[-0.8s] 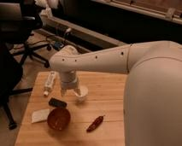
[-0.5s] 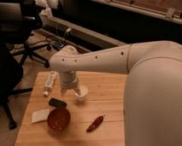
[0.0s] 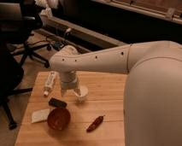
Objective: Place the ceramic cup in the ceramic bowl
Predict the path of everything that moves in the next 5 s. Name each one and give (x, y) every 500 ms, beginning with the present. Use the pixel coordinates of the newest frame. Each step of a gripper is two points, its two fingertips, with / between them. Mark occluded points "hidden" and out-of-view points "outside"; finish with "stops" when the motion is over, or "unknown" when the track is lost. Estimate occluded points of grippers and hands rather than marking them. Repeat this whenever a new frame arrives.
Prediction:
white ceramic cup: (81, 93) (81, 93) (81, 93) (81, 93) (81, 93) (81, 93) (81, 93) (81, 93) (81, 94) (80, 92) (75, 93)
robot's right gripper: (64, 96)/(82, 94) (64, 96)/(82, 94) (64, 96)/(82, 94) (64, 96)/(82, 94) (64, 96)/(82, 94) (66, 93)/(83, 92) (69, 92)/(85, 90) (68, 95)/(83, 92) (73, 97)/(80, 95) (76, 96)/(77, 95) (69, 93)/(71, 93)

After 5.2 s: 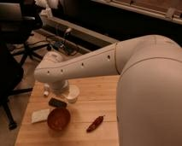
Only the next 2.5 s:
white ceramic cup: (72, 94) (62, 100) (59, 106) (59, 111) (60, 114) (60, 117)
robot's right gripper: (65, 96)/(67, 96) (54, 103)/(56, 102) (53, 110)/(54, 109) (51, 116)/(52, 115) (49, 124)/(60, 114) (43, 129)/(62, 111)

